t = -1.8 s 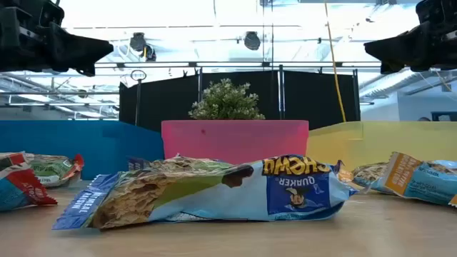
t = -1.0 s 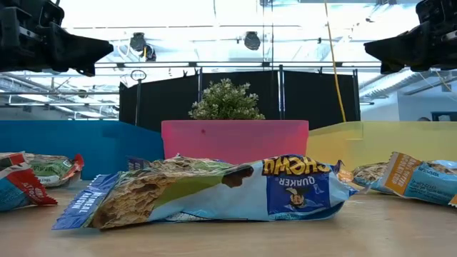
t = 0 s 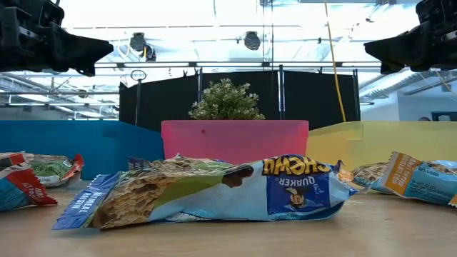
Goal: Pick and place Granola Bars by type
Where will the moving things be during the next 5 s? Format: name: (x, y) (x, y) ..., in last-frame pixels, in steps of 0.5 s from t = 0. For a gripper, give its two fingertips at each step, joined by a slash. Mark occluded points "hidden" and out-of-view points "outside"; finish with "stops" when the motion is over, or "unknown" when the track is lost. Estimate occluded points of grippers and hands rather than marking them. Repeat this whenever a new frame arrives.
robot's left gripper: (112, 48)/(108, 45) (112, 47)/(108, 45) (112, 48)/(108, 45) (112, 48)/(108, 45) (112, 48)/(108, 45) (112, 48)/(108, 44) (112, 42)/(107, 36) (122, 18)/(119, 11) (28, 58)/(18, 52) outside (8, 154)/outside

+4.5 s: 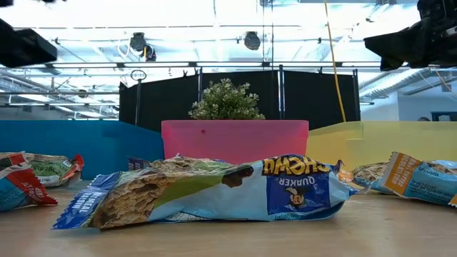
robot's left gripper: outside (8, 154)/outside outside outside (73, 35)/(68, 30) (101, 100)/(97, 99) (93, 148)/(87, 148) (107, 106)/(102, 104) (31, 22)/outside outside outside

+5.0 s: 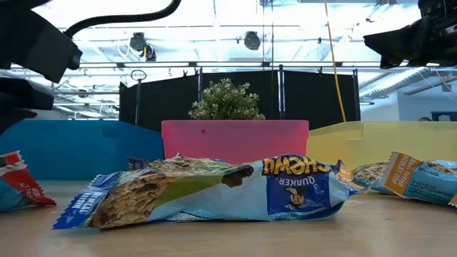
blue granola bar with red ends: (15, 186) (55, 145) (95, 105) (136, 64) hidden hidden hidden hidden hidden hidden hidden
robot's left gripper: outside outside (19, 87)/outside (114, 83)/(115, 84) (59, 150)/(57, 153) (56, 158)/(52, 163) (86, 122)/(72, 124) (41, 49)/outside outside outside outside

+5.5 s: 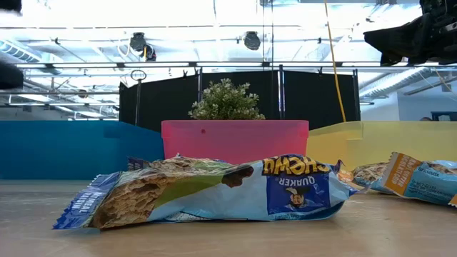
robot's left gripper: outside (65, 46)/(55, 43) (102, 97)/(98, 97) (66, 140)/(60, 140) (62, 141)/(54, 141) (91, 102)/(77, 97) outside outside (101, 5)/(101, 5) (107, 47)/(105, 47) (105, 64)/(103, 64)
robot's right gripper: (364, 40)/(364, 40) (364, 40)/(364, 40) (364, 40)/(364, 40) (364, 42)/(364, 42) (364, 42)/(364, 42) (364, 46)/(364, 46) (364, 48)/(364, 48) (364, 49)/(364, 49) (363, 62)/(363, 62) (337, 53)/(337, 53) (318, 12)/(318, 12)

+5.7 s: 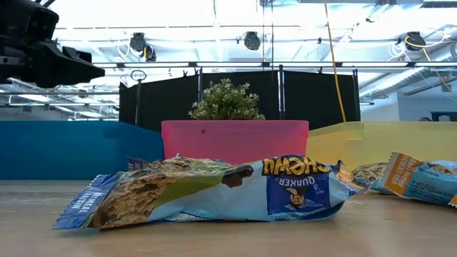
robot's left gripper: (104, 72)/(102, 71) (105, 64)/(104, 65) (105, 60)/(103, 61) (105, 58)/(104, 59) (105, 63)/(103, 63) (104, 65)/(103, 65) (104, 65)/(103, 65) (104, 67)/(102, 67) (110, 74)/(108, 74) stops
robot's right gripper: outside outside outside outside outside outside outside (263, 83)/(264, 85) (249, 147)/(248, 146) (249, 157)/(249, 156) (272, 104)/(271, 104)

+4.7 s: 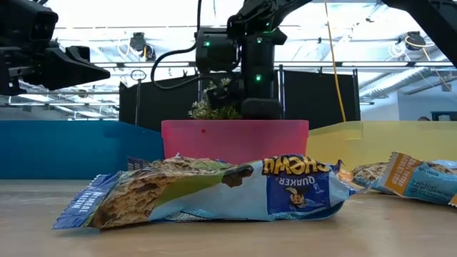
Chewy granola bar with orange ends: (454, 201) (454, 201) (454, 201) (454, 201) (454, 201) hidden hidden hidden hidden (246, 104) hidden
robot's right gripper: (258, 158)/(257, 156) (310, 54)/(310, 59) (443, 53)/(422, 62) (392, 94)/(379, 102) outside outside outside outside (266, 1)/(266, 7) (233, 121)/(233, 122) (239, 158)/(239, 157)

